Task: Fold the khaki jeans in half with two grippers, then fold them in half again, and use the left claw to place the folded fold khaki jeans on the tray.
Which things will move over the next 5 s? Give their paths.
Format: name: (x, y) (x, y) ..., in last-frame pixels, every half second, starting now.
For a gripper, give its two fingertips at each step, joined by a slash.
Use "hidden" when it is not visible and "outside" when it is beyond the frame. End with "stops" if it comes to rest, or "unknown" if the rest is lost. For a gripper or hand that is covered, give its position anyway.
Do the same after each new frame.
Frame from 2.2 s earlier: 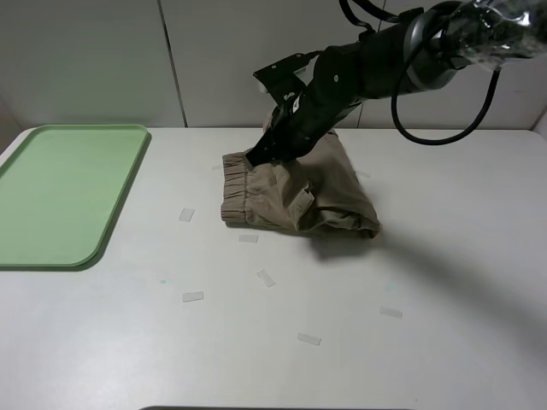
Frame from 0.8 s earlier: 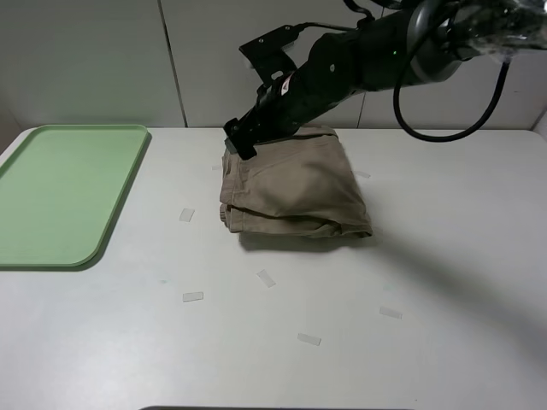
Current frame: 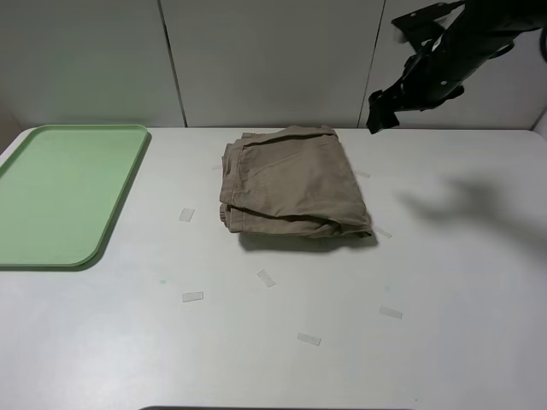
right gripper: (372, 132)/(387, 127) (461, 132)/(485, 132) outside outside outside outside outside outside outside outside outside

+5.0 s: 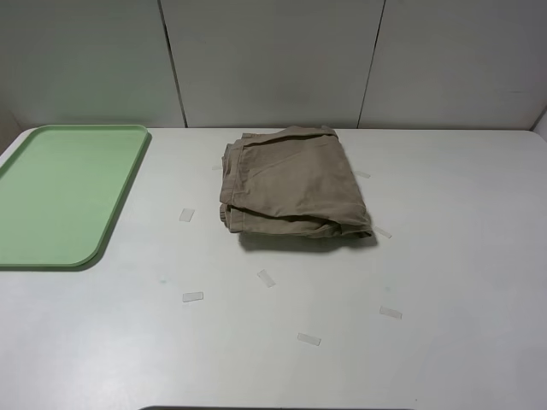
left gripper: outside outside outside outside outside (67, 152)/(66, 159) (132, 144)/(129, 150) (173, 141)/(151, 151) (198, 151)/(164, 167) (214, 170)/(184, 186) (227, 173)/(199, 192)

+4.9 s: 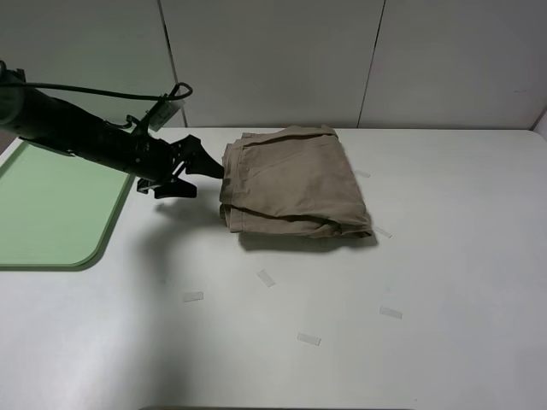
khaki jeans: (293, 184) (293, 184) (304, 183) (311, 183) (303, 187) (273, 195) (239, 197) (192, 183) (150, 187) (108, 188) (87, 186)
left gripper: (225, 173)/(197, 192) (239, 173)/(215, 191) (259, 169)/(237, 187) (256, 181)/(252, 186) (245, 184)/(242, 188) (216, 182)/(212, 186) (183, 173)/(179, 178) (139, 150)/(135, 153) (97, 143)/(91, 146) (58, 137)/(53, 141) (31, 136)/(26, 139)

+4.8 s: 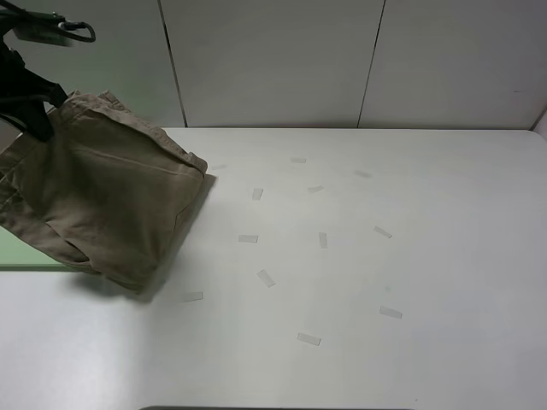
khaki jeans: (97, 187) (73, 184) (62, 180) (55, 180) (53, 177) (52, 177) (52, 179) (50, 181) (49, 183) stops
left gripper: (50, 137)/(44, 140) (5, 134)/(1, 138) outside outside outside outside outside outside outside outside outside

